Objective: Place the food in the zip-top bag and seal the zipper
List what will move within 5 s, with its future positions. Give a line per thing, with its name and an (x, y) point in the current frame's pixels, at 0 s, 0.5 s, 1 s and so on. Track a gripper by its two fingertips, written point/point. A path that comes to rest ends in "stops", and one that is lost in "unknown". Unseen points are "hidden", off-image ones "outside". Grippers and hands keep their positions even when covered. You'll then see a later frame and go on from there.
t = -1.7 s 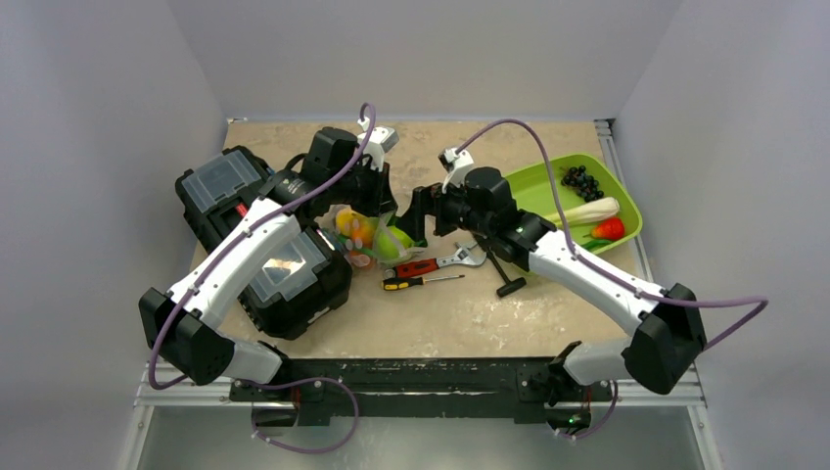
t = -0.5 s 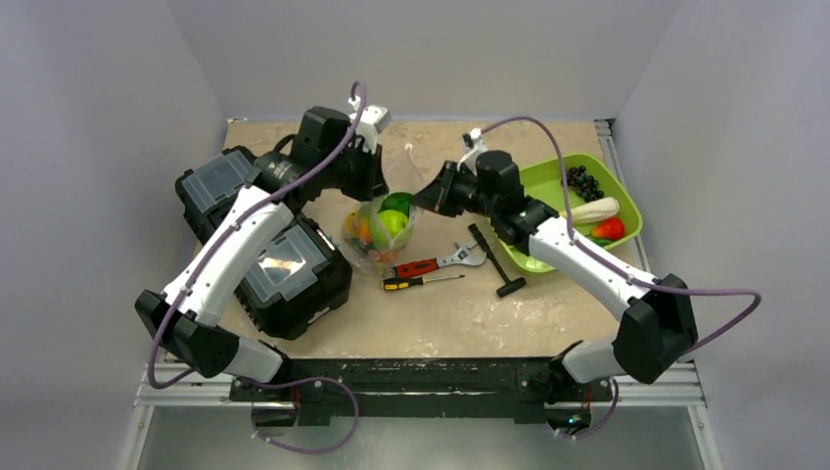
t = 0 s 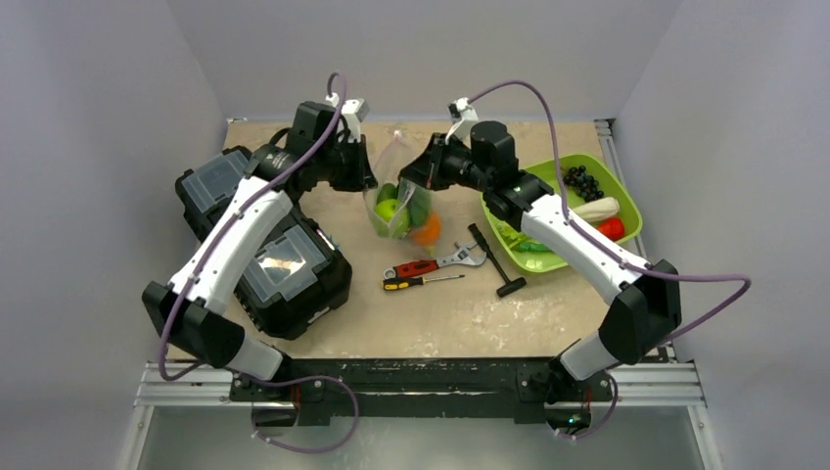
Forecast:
clear zip-top bag of toy food: (399, 200) (393, 185) (382, 190) (380, 197) (379, 201) (379, 204) (379, 205) (379, 205) (379, 206) (377, 208) (383, 215)
robot's left gripper: (375, 183)/(377, 183) (378, 158)/(379, 158) (375, 158)/(376, 157) (381, 168)/(392, 166) (380, 176)/(401, 181) (376, 179)/(398, 186) (356, 168)/(386, 165) (358, 148)/(387, 138) (367, 144)/(386, 137) (374, 143)/(376, 142) (377, 142)/(378, 142)
robot's right gripper: (401, 172)/(403, 172) (394, 152)/(395, 152) (385, 162)/(387, 162) (386, 164)/(387, 164) (385, 167)/(386, 168) (385, 167)/(385, 169) (383, 176)/(384, 176) (383, 175)/(384, 176) (379, 177)/(381, 177) (378, 179)/(381, 178) (350, 185)/(382, 166)

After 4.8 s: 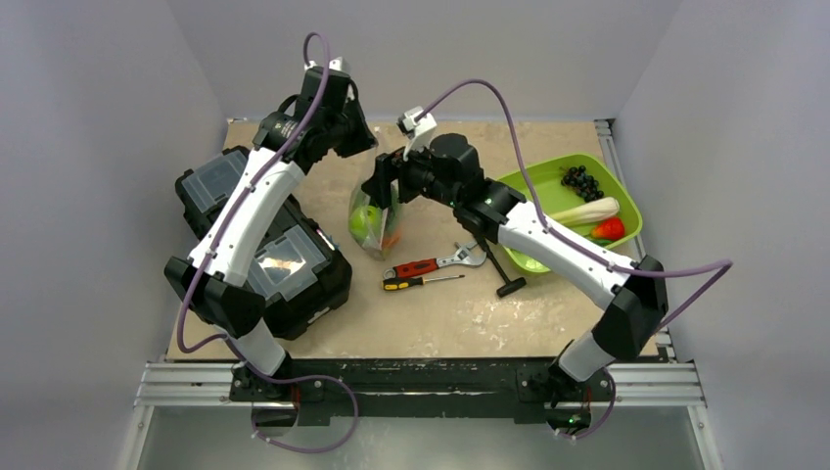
clear zip-top bag of toy food: (375, 210) (397, 223) (420, 236) (431, 243) (432, 243) (429, 236) (421, 211) (408, 181) (397, 183) (391, 196) (387, 204)
robot's left gripper: (375, 142)/(377, 142) (379, 145)/(380, 144) (373, 187)/(382, 185) (389, 203)/(408, 203) (390, 206)/(409, 207) (386, 205)/(406, 208) (354, 172)/(375, 173) (325, 132)/(346, 128) (345, 123)/(364, 137) (349, 130)/(362, 147) (364, 140)/(368, 148)
robot's right gripper: (363, 185)/(389, 170) (359, 185)/(395, 170) (457, 210)/(490, 216) (469, 257)/(489, 268) (467, 255)/(480, 262) (466, 237)/(467, 237) (435, 161)/(437, 160) (403, 138)/(404, 136) (392, 160)/(392, 158) (396, 172)/(396, 170) (396, 172)/(396, 170)

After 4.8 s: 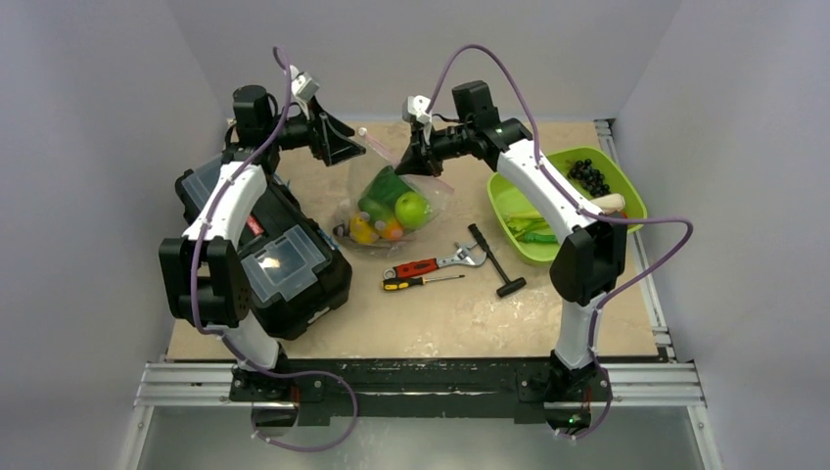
clear zip-top bag of toy food: (388, 203) (386, 206) (383, 209) (382, 211) (387, 206) (393, 201) (388, 210) (381, 222) stops
robot's left gripper: (355, 132)/(365, 148) (363, 150)/(363, 150) (362, 160)/(363, 160) (363, 172)/(364, 173) (362, 176)/(363, 177) (329, 167)/(356, 171) (353, 179)/(368, 152) (345, 182)/(351, 167) (338, 184)/(346, 163) (345, 176)/(350, 163) (349, 173)/(351, 167)
robot's right gripper: (396, 172)/(396, 170) (394, 172)/(395, 165) (370, 186)/(374, 160) (367, 175)/(367, 155) (373, 177)/(373, 175) (381, 162)/(381, 161) (373, 172)/(374, 170) (362, 180)/(363, 178) stops

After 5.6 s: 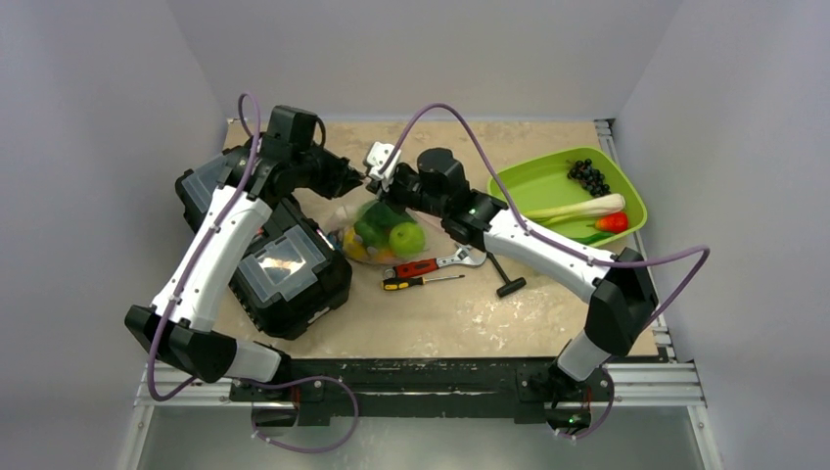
robot's left gripper: (362, 181)/(364, 177) (347, 197)/(364, 170) (345, 183)/(354, 168) (349, 177)/(351, 173) (354, 176)/(356, 172) (358, 178)/(360, 175) (351, 185)/(354, 182) (355, 187)/(357, 184) (366, 189)/(368, 186) (339, 209)/(362, 177) (332, 153)/(355, 156)

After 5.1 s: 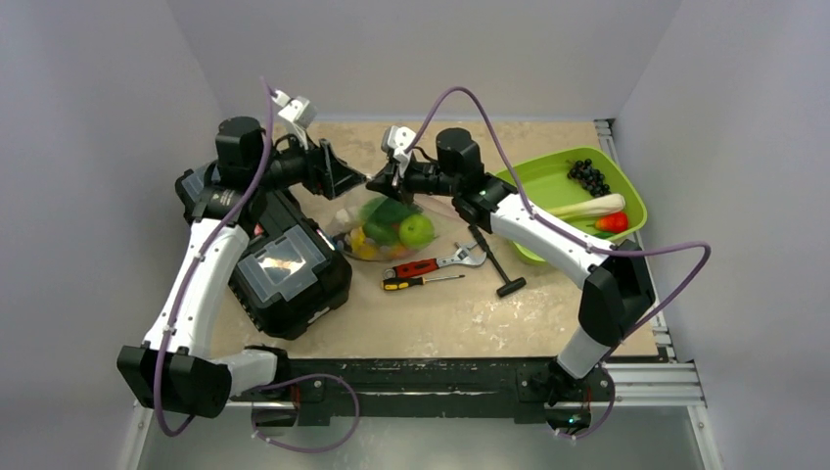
robot's left gripper: (347, 163)/(365, 176) (364, 177)/(369, 186) (367, 181)/(368, 182) (364, 177)/(364, 178) (362, 176)/(363, 177) (361, 175)/(362, 177) (357, 175)/(358, 175) (328, 161)/(329, 161) (338, 155)/(354, 170) (367, 160)/(382, 182) (382, 178)/(387, 188)
robot's right gripper: (367, 185)/(367, 183) (368, 184)/(369, 182) (370, 188)/(371, 186) (366, 191)/(370, 169) (361, 184)/(363, 171) (363, 184)/(364, 176) (366, 181)/(366, 178) (393, 186)/(394, 183) (396, 187)/(397, 185) (392, 195)/(393, 192) (392, 196)/(392, 193)

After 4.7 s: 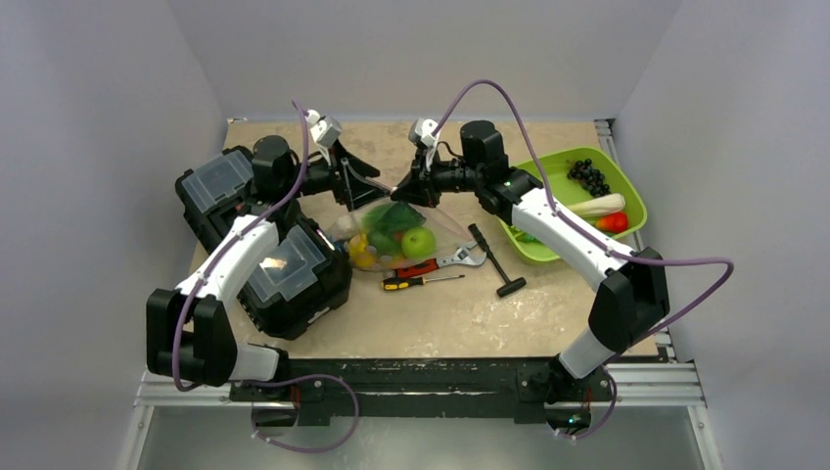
clear zip-top bag of toy food: (393, 231) (393, 231) (390, 228) (385, 223) (377, 218) (369, 215) (353, 191) (350, 183) (364, 194) (386, 209) (396, 215)
robot's left gripper: (379, 172)/(389, 190) (384, 182)/(388, 190) (387, 187)/(387, 188) (357, 172)/(358, 173) (332, 164)/(334, 165) (315, 160)/(316, 160) (306, 154)/(307, 154) (315, 155)/(317, 156) (357, 169)/(358, 169) (420, 206)/(421, 206) (420, 217)/(442, 230)
robot's right gripper: (392, 195)/(393, 192) (392, 196)/(392, 194) (391, 196)/(392, 194) (386, 185)/(388, 183) (408, 191)/(410, 189) (424, 197)/(426, 195) (415, 202)/(437, 186) (386, 160)/(415, 155) (408, 207)/(431, 215) (441, 203)/(467, 212) (470, 193)/(502, 197)

